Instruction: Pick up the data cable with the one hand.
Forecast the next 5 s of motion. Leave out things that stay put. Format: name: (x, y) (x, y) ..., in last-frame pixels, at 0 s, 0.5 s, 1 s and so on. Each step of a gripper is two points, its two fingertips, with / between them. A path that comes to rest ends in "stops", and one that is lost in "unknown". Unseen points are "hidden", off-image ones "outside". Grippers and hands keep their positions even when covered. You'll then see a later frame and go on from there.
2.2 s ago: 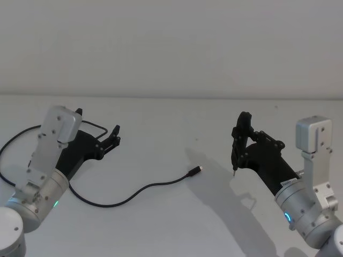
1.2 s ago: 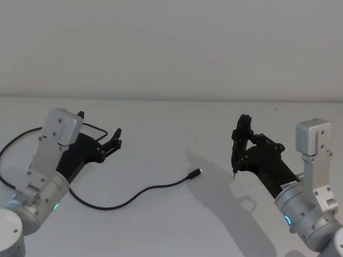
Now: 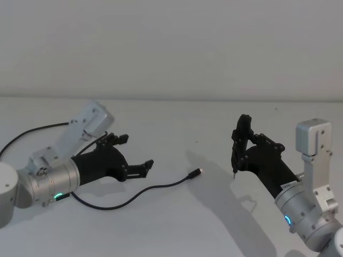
robot's left gripper: (129, 135)/(152, 161) (137, 151)/(156, 177) (144, 159)/(162, 184) (146, 164)/(164, 189) (148, 170)/(166, 194) (152, 174)/(164, 192) (153, 176)/(164, 191) (154, 178)/(163, 191) (154, 179)/(162, 190) (155, 180)/(161, 189) (155, 181)/(160, 188)

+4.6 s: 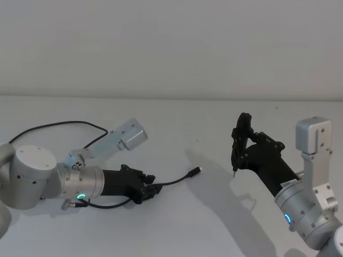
black data cable: (96, 168) (96, 169) (95, 169) (94, 169) (95, 167) (98, 165) (99, 164) (100, 163) (101, 162) stops
black test pen: (240, 141) (240, 142) (240, 142) (240, 142) (241, 136) (243, 123) (239, 118) (235, 113) (231, 109) (230, 108) (229, 107)
robot's left gripper: (155, 181)/(161, 188) (155, 182)/(159, 187) (155, 183)/(158, 186) (156, 183)/(157, 186) (158, 180)/(160, 183) (166, 173)/(167, 175) (170, 169)/(171, 172) stops
robot's right gripper: (235, 130)/(245, 127) (235, 130)/(245, 127) (235, 130)/(245, 127) (235, 130)/(245, 127) (237, 124)/(247, 121) (241, 108)/(251, 105) (240, 104)/(250, 102) (234, 99)/(243, 98) (229, 94)/(238, 92) (226, 92)/(236, 90) (226, 92)/(235, 91)

